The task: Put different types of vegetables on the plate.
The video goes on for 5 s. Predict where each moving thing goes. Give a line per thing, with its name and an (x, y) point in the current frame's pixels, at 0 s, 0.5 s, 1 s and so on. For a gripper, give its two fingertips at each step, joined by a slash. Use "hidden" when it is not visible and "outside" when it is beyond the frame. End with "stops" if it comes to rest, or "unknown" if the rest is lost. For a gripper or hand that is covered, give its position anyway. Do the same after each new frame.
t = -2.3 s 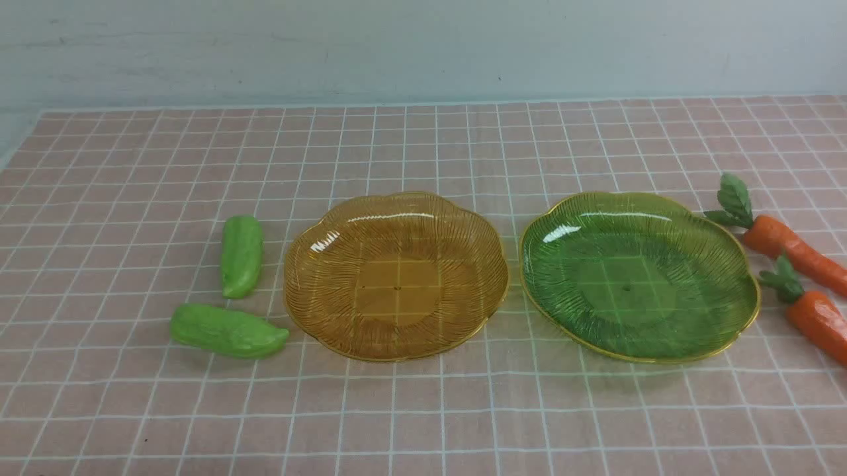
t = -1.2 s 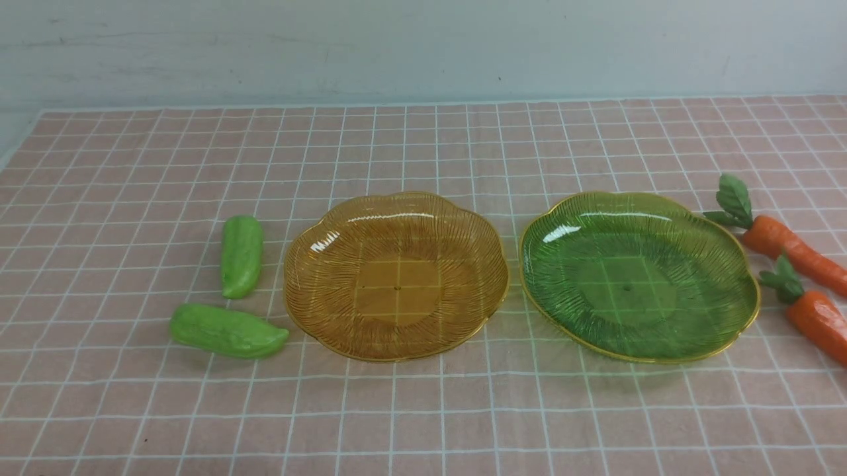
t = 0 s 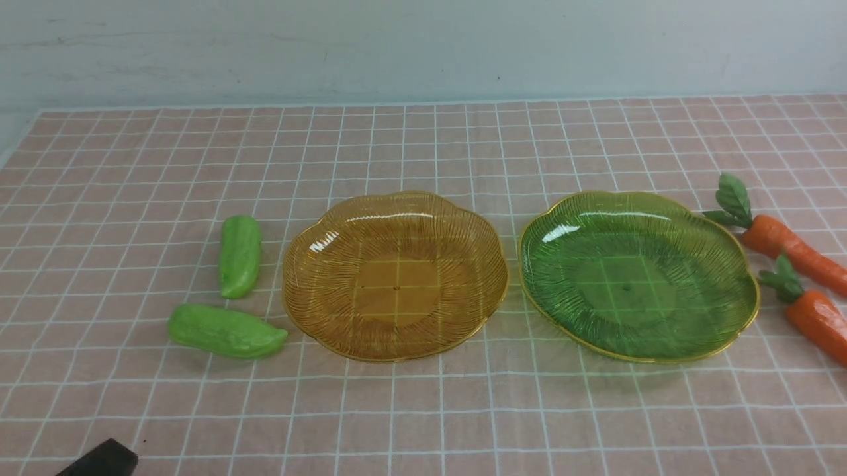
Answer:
orange carrot: (817, 315) (817, 315) (817, 315) (817, 315) (773, 309) (699, 300) (626, 291) (611, 290) stops
orange carrot: (779, 239) (779, 239) (779, 239) (779, 239) (779, 239) (779, 239) (779, 239) (779, 239) (779, 239) (728, 176) (678, 218)
right gripper: outside outside (781, 287)/(815, 323) (771, 312)/(819, 344) (744, 304)/(801, 326) (704, 273)/(769, 281) (664, 242)/(737, 235) (703, 242)/(756, 250) (762, 251)/(787, 280) (723, 158)/(727, 211) (683, 161)/(719, 188)

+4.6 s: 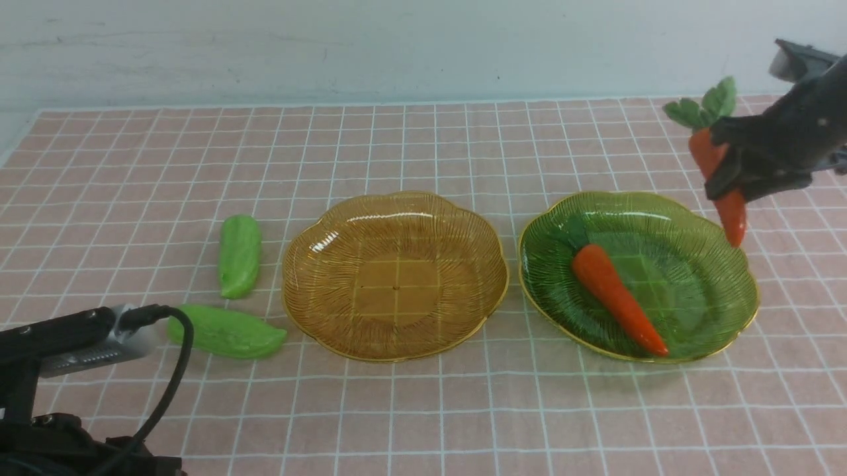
green gourd: (228, 331) (228, 331) (228, 331) (224, 333) (216, 337) (208, 342) (286, 296) (336, 264) (340, 255) stops
green gourd: (240, 255) (240, 255) (240, 255) (240, 255) (240, 255) (240, 255) (240, 255) (240, 255) (237, 255) (248, 255) (324, 263)
orange carrot: (715, 160) (669, 233) (642, 276) stops
left gripper: outside outside (203, 311)/(128, 324) (242, 290)/(164, 322) (236, 309)/(171, 341) (230, 328)/(177, 360) (311, 284)/(257, 294) (325, 252)/(261, 248) (268, 251)/(199, 249) (272, 269)/(221, 268) (353, 280)/(297, 268)
right gripper: (713, 135)/(711, 194) (675, 167)/(721, 186) (652, 177)/(727, 171) (651, 164)/(725, 155) (648, 165)/(720, 156) (644, 165)/(716, 157) (637, 163)/(708, 157) (633, 161)/(703, 157) (633, 161)/(703, 157) (639, 162)/(701, 166) (670, 167)/(693, 211)

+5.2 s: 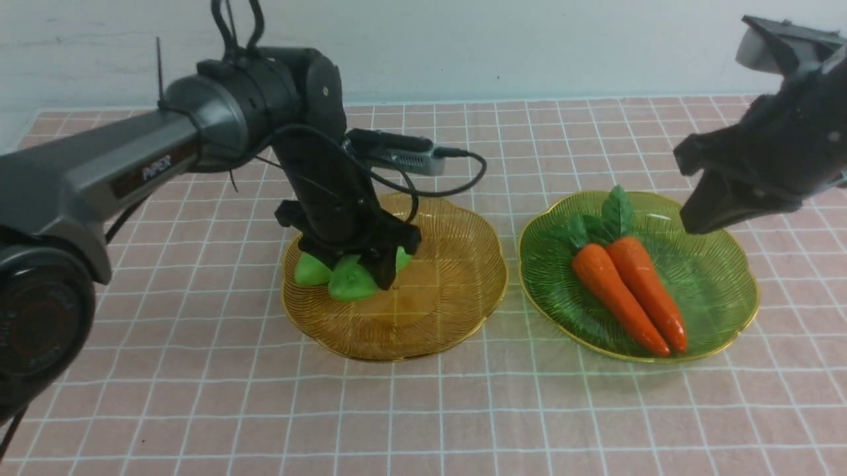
green gourd: (355, 266) (364, 287) (369, 300) stops
left gripper: (385, 284)/(327, 268) (378, 259)/(348, 251) (373, 220)/(360, 218) (371, 162)/(361, 160) (307, 185)/(295, 202) (201, 262)/(184, 310) (108, 332)/(87, 393) (64, 373)/(46, 372) (76, 416)/(61, 398) outside outside

